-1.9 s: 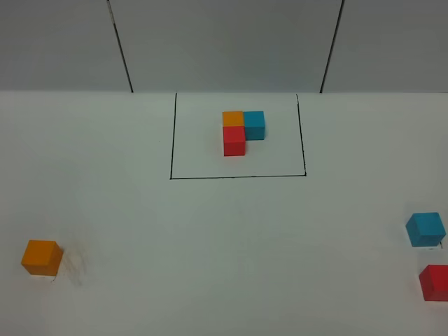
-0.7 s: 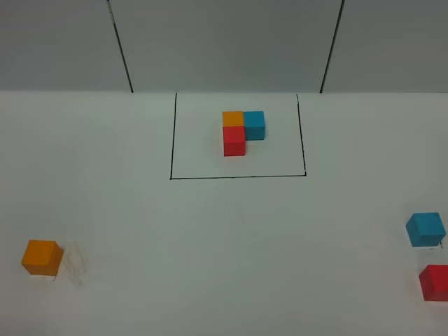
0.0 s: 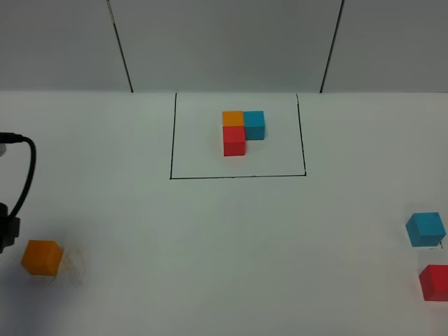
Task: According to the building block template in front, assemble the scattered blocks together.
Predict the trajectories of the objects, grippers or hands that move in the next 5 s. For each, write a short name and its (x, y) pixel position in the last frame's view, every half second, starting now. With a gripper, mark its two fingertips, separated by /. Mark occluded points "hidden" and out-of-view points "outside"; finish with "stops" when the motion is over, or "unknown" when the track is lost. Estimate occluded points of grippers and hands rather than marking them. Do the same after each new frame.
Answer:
orange block: (43, 258) (43, 258) (43, 258) (48, 251) hidden hidden hidden (222, 216) stops
left gripper: (0, 251)/(11, 237) (38, 248)/(52, 232) (53, 260)/(64, 244) (55, 256)/(68, 240) (103, 241)/(112, 221) (152, 234)/(159, 212) (177, 237)/(186, 218) (202, 241)/(213, 225) (214, 243)/(226, 228) (216, 237)/(229, 232) (202, 151)/(222, 141)

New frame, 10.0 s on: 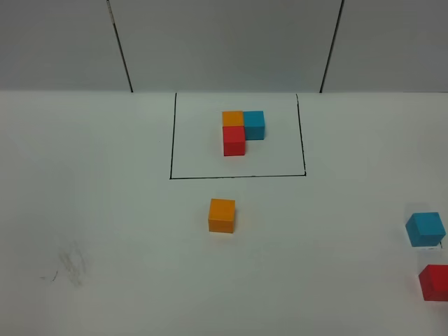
blue block: (426, 230) (426, 230) (426, 230) (426, 230) (425, 230) (419, 228) (357, 198) (308, 201) (259, 204) (248, 206) (245, 209)
right gripper: outside outside (425, 217)/(417, 187) (419, 224)/(410, 195) (409, 236)/(404, 209) (412, 236)/(407, 216) (360, 212)/(350, 190) (311, 215)/(304, 192) (261, 218)/(258, 195) (250, 220)/(248, 197) (248, 223)/(246, 200)

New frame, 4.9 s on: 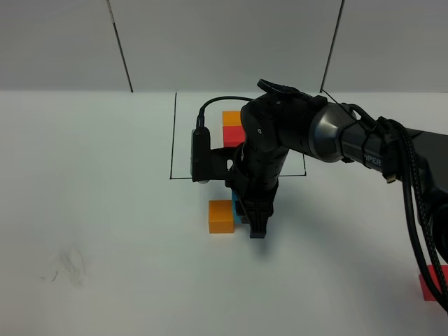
blue block: (245, 208) (245, 214) stops
red block: (438, 283) (438, 283) (438, 283) (438, 283) (438, 283) (438, 283) (438, 283) (438, 283) (437, 283) (439, 278) (423, 271)
right gripper: (248, 221)/(246, 199) (247, 227)/(246, 205) (246, 229)/(245, 206) (247, 226)/(244, 206) (304, 223)/(294, 198) (389, 244)/(379, 210) (398, 260)/(390, 228) (406, 277)/(400, 245) (414, 288)/(425, 268) (424, 287)/(447, 280) (408, 280)/(437, 277)

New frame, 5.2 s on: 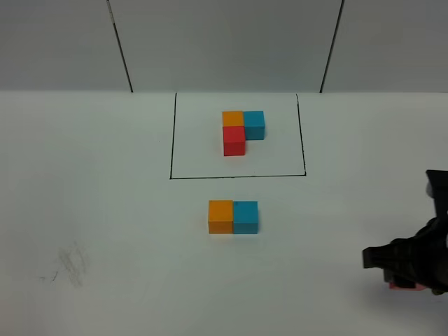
red block: (406, 272) (313, 291) (251, 287) (221, 274) (219, 257) (221, 245) (222, 244) (221, 241) stops
right gripper: (389, 280)/(428, 280) (290, 301)/(334, 301) (229, 296)/(271, 295) (200, 281)/(241, 280) (199, 264)/(238, 262) (202, 252)/(239, 250) (203, 249)/(240, 248) (202, 246)/(239, 245) stops

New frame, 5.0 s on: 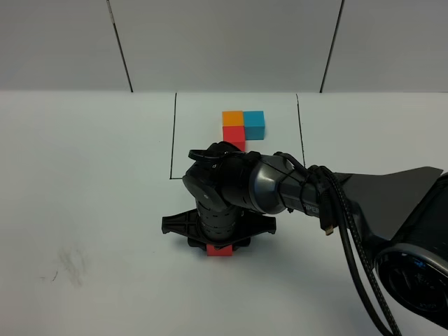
right gripper: (202, 244)/(238, 243) (196, 247)/(243, 245) (198, 242)/(266, 234) (199, 224)/(285, 200) (249, 155)/(234, 123) outside outside outside outside outside outside

